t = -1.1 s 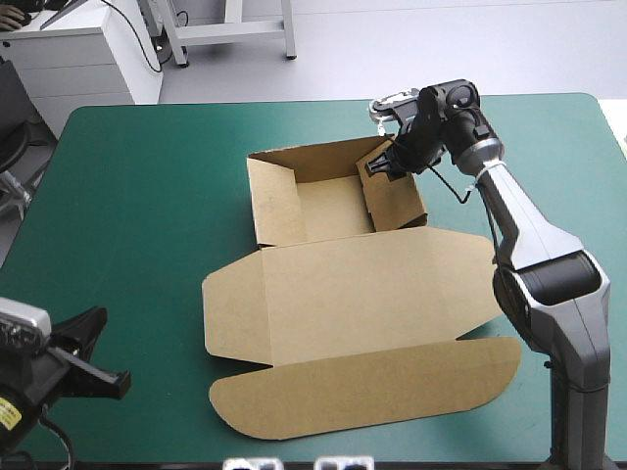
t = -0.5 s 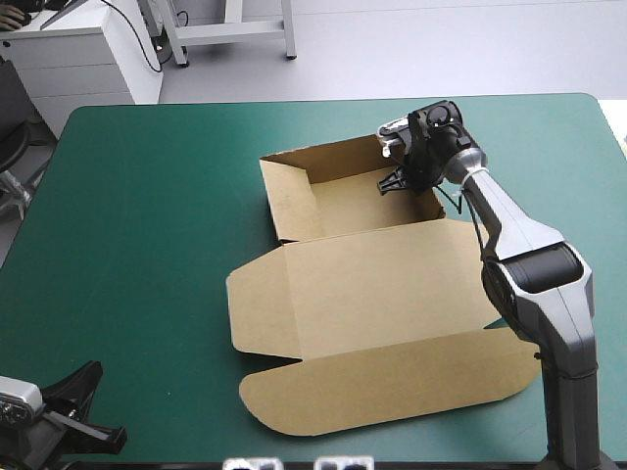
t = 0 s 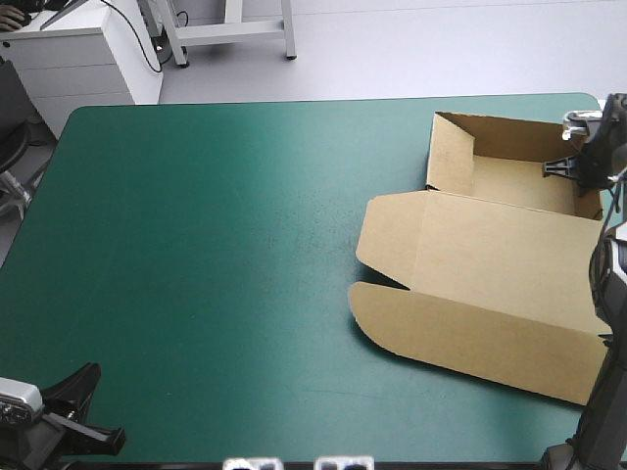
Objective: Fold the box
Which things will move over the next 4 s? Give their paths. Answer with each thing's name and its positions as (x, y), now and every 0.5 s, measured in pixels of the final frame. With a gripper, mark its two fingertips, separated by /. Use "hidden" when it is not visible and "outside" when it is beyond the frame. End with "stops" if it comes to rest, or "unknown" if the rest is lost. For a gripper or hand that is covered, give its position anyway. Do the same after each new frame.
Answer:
left gripper: (95, 365)/(122, 437) (94, 367)/(122, 437) (93, 368)/(122, 437) (93, 368)/(122, 437) (93, 368)/(122, 437) (94, 369)/(122, 438) (95, 370)/(122, 439) (109, 375)/(133, 442) (114, 378)/(138, 443)
right gripper: (567, 181)/(596, 184) (587, 158)/(613, 163) (603, 138)/(625, 143) (607, 140)/(625, 130) (520, 374)/(560, 291) (501, 414)/(535, 337) (489, 444)/(521, 369) (485, 453)/(516, 377) (485, 453)/(516, 376)

